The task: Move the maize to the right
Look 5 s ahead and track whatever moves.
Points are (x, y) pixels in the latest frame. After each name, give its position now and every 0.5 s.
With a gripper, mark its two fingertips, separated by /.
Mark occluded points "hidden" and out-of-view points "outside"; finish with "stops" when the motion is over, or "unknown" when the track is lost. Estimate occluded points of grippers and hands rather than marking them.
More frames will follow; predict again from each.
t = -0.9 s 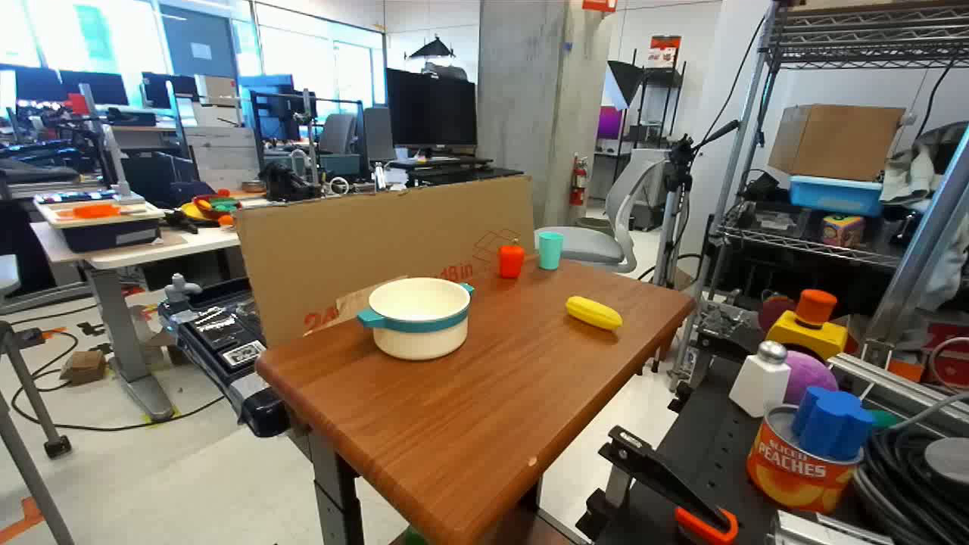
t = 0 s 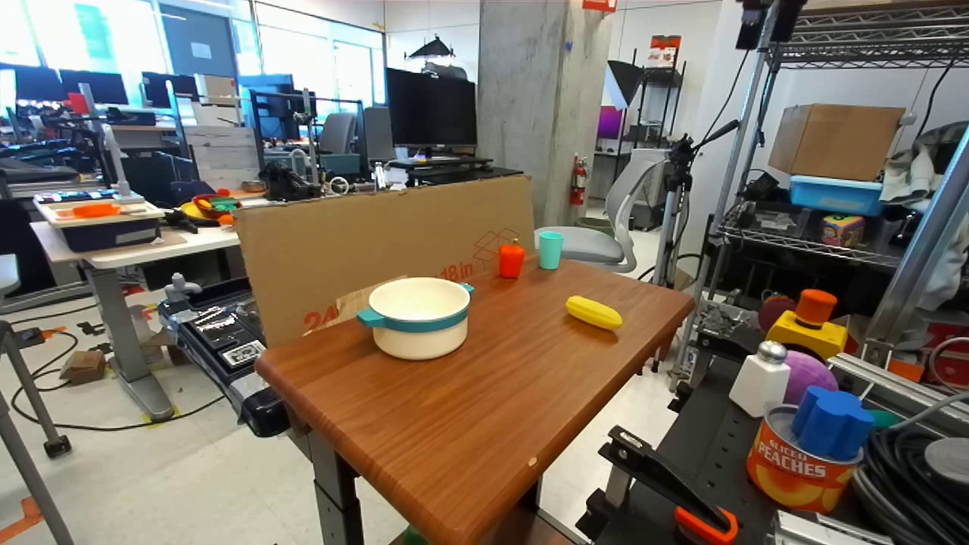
yellow toy corn cob: (594, 312) (594, 312) (594, 312) (594, 312) (594, 312) (595, 305) (600, 273) (615, 236) (624, 222) (626, 242) (625, 259)
gripper: (779, 42)/(748, 51) (715, 161)/(690, 176) (668, 210)/(643, 223) (630, 256)/(606, 273) (607, 296)/(585, 318) (603, 312)/(587, 328) (596, 313)/(593, 316) (615, 261)/(612, 263) (627, 241)/(623, 242) (629, 271)/(626, 273) (633, 283)/(630, 285)

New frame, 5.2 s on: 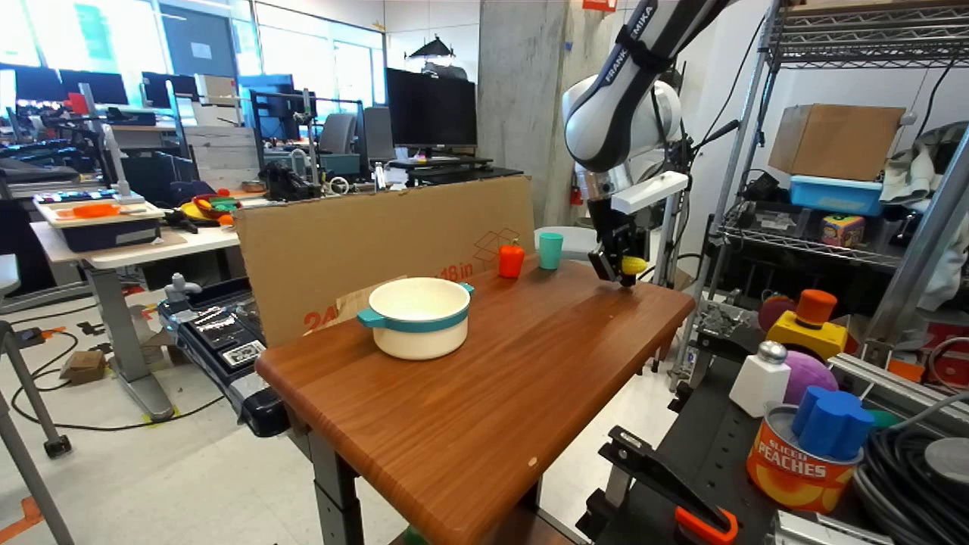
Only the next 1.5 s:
gripper: (631, 287)/(628, 289) (635, 281)/(622, 289) (648, 271)/(625, 295) (643, 264)/(628, 291)

